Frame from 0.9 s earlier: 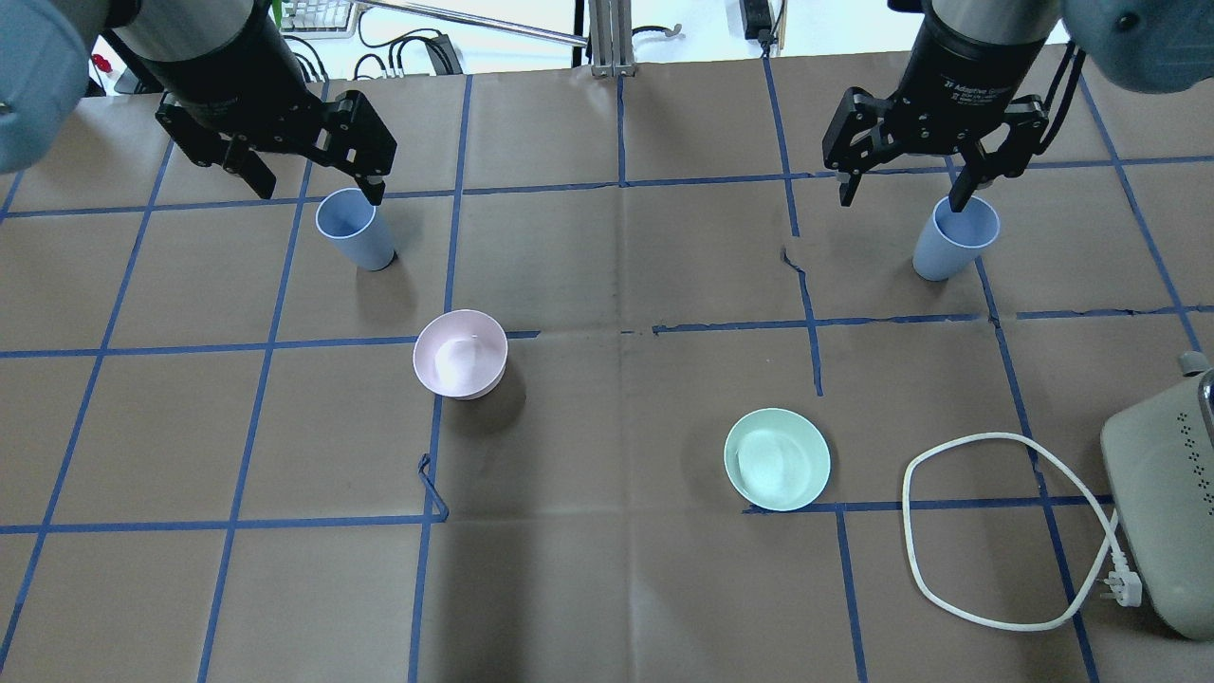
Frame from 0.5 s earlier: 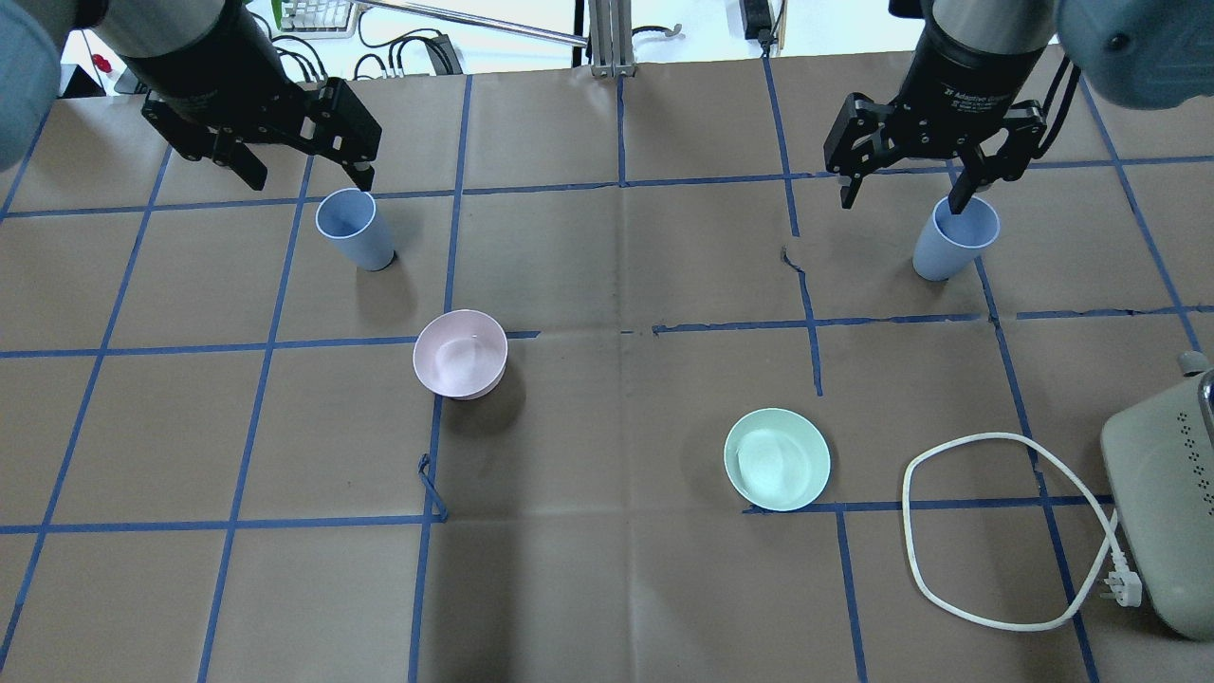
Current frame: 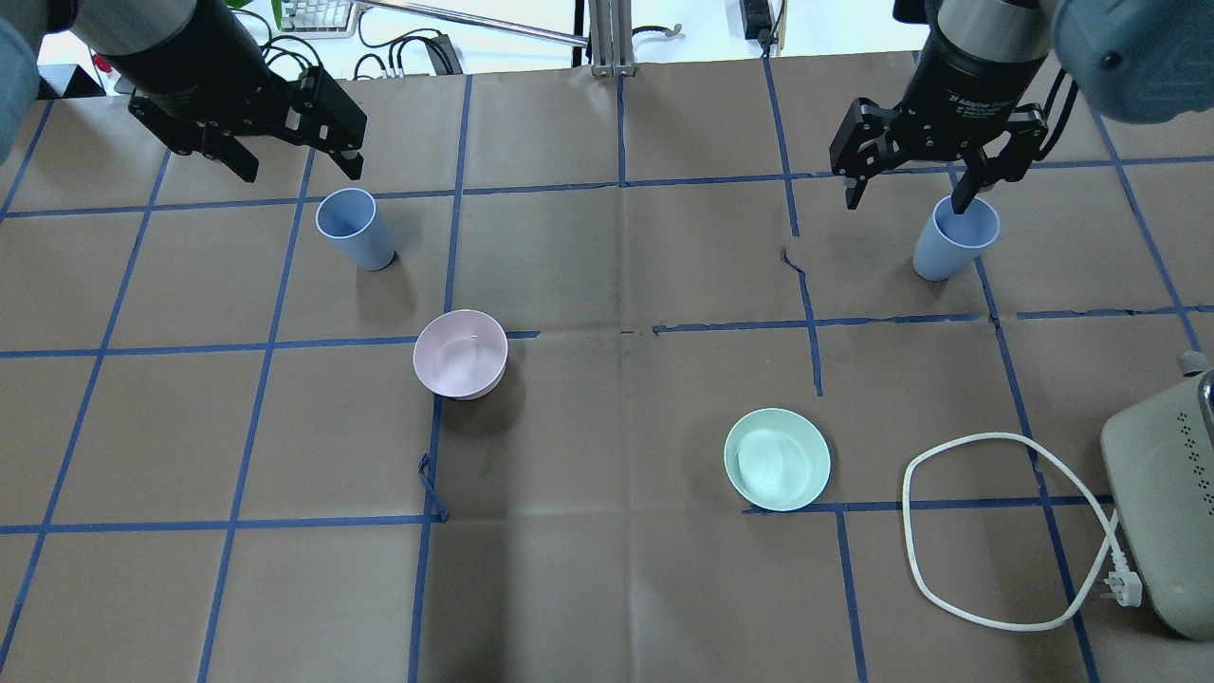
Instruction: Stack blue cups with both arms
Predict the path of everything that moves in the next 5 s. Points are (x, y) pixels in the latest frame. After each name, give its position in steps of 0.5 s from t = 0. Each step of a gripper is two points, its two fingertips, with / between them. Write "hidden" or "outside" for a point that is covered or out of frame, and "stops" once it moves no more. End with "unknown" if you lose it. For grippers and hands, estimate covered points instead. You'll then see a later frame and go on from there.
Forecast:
blue cup: (357, 230) (357, 230) (357, 230) (357, 230) (357, 230) (357, 230) (358, 231) (370, 222) (515, 208) (603, 232) (616, 241)
blue cup: (954, 237) (954, 237) (954, 237) (954, 237) (954, 237) (956, 235) (973, 206) (1016, 168) (1006, 186) (997, 200) (996, 200)
robot's left gripper: (261, 175)/(356, 172) (263, 172)/(358, 169) (285, 170)/(371, 168) (303, 185)/(377, 180) (331, 204)/(398, 201) (354, 224)/(415, 221) (379, 233)/(402, 232) (400, 219)/(404, 219) (541, 202)/(544, 202) (634, 230)/(638, 229) (630, 242)/(649, 239)
robot's right gripper: (855, 202)/(951, 207) (928, 176)/(1018, 171) (978, 155)/(1055, 141) (973, 183)/(1042, 171) (955, 227)/(1018, 218) (963, 236)/(1004, 231) (996, 210)/(999, 210) (1053, 161)/(1057, 161) (1049, 176)/(1053, 176) (1037, 196)/(1041, 196) (1036, 196)/(1040, 196)

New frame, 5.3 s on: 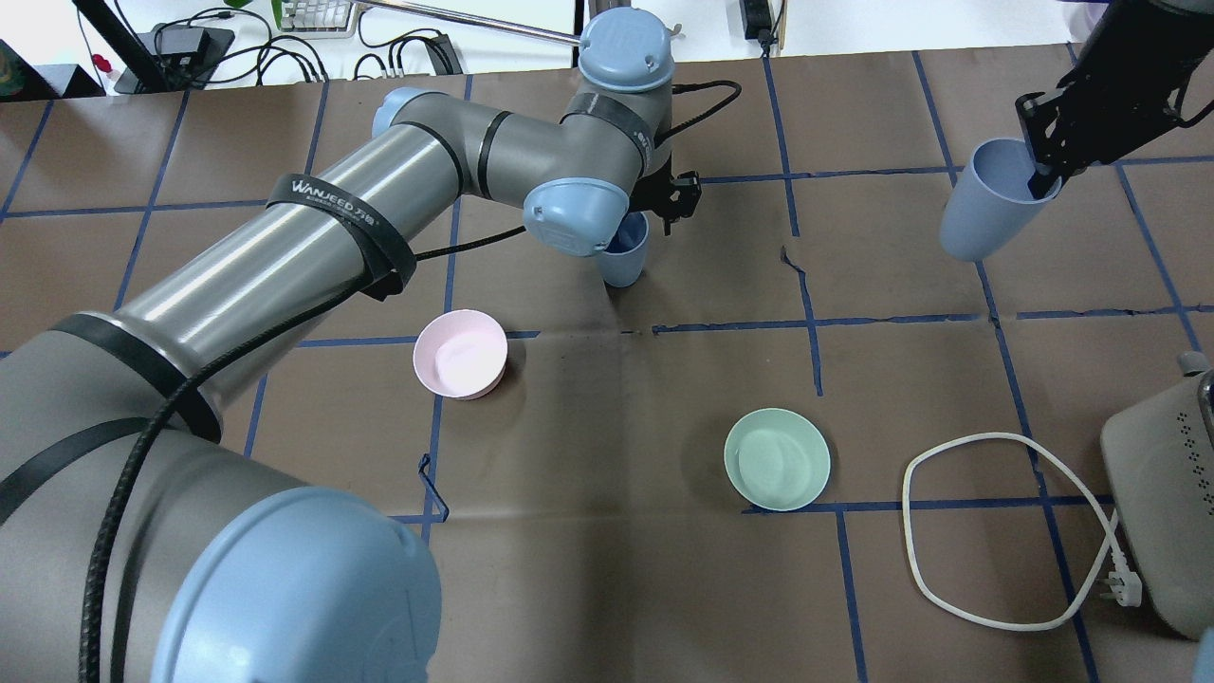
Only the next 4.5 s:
blue cup: (996, 199) (958, 169) (840, 144) (703, 133) (622, 152) (613, 187) (613, 206) (615, 214) stops
robot's left gripper: (616, 233)/(663, 226) (567, 201)/(643, 194) (388, 201)/(473, 206) (306, 239)/(396, 245) (298, 248)/(390, 254) (299, 251)/(391, 258) (293, 247)/(386, 253) (293, 252)/(385, 258) (306, 247)/(394, 253) (322, 225)/(406, 230)
robot's right gripper: (1036, 192)/(1040, 192) (998, 164)/(1003, 164) (886, 143)/(891, 143) (731, 126)/(735, 127) (645, 149)/(649, 149) (645, 190)/(648, 191) (644, 209)/(647, 210) (629, 172)/(675, 184) (707, 138)/(793, 153) (812, 204)/(910, 211)

